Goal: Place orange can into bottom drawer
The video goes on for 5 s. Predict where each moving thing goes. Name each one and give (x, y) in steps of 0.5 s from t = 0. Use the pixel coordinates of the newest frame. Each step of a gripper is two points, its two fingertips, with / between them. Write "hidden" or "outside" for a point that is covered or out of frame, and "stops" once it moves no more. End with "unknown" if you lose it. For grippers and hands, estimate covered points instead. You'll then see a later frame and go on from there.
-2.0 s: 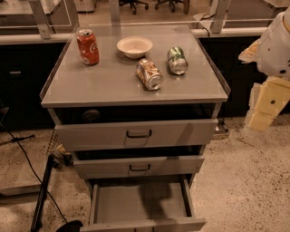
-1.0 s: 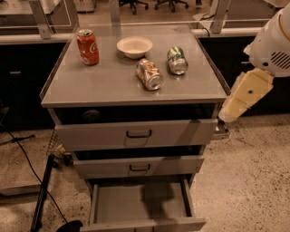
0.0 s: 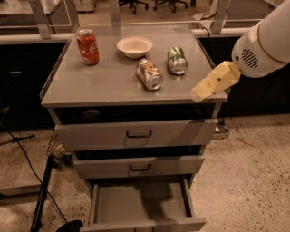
robot gripper: (193, 96)/(240, 51) (184, 97)/(231, 57) (174, 98)/(222, 63) (163, 97)/(210, 66) (151, 95)/(198, 70) (143, 93)/(189, 72) (140, 92)/(184, 72) (137, 89)/(181, 69) (132, 86)/(175, 67) (126, 84)/(169, 65) (121, 82)/(163, 63)

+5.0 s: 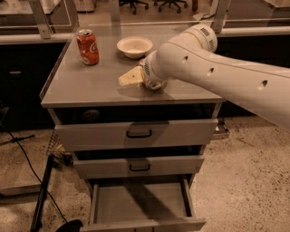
orange can: (150, 74) (150, 74) (150, 74) (150, 74) (150, 73) (151, 70) (154, 63) (155, 59) (157, 61) (162, 65) (170, 74)
robot gripper: (121, 82)/(163, 63) (120, 81)/(163, 63) (124, 82)/(166, 64) (129, 84)/(169, 67) (135, 83)/(163, 69) (141, 78)/(159, 67) (148, 67)/(163, 56) (150, 62)/(163, 52) (151, 65)/(163, 53) (156, 70)/(166, 56) (167, 79)/(176, 64)

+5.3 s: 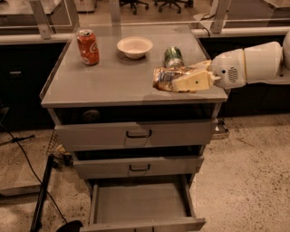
orange can: (176, 79) (177, 97) (178, 115) (179, 127) (176, 136) (171, 159) (169, 168) (164, 174) (159, 179) (156, 187) (155, 190)
robot gripper: (174, 85)/(182, 69) (175, 104)/(181, 86) (176, 122)/(181, 103) (177, 135)/(180, 114) (172, 145)/(177, 123) (171, 168)/(172, 145) (170, 177)/(170, 154) (165, 182)/(165, 160) (159, 187)/(159, 166) (157, 194)/(156, 174) (157, 197)/(156, 177)

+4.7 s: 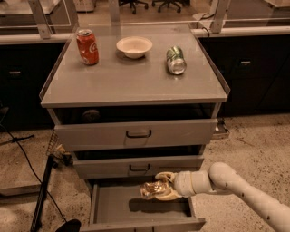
orange can: (155, 190) (155, 193) (155, 202) (155, 210) (153, 208) (150, 205) (148, 202) (148, 200) stops
robot gripper: (156, 197)/(155, 177) (157, 200)/(156, 180) (157, 209)/(156, 189) (155, 217)/(155, 198) (153, 215)/(154, 196) (151, 211)/(152, 193) (149, 209)/(151, 189) (148, 207)/(149, 189) (147, 206)/(149, 189) stops

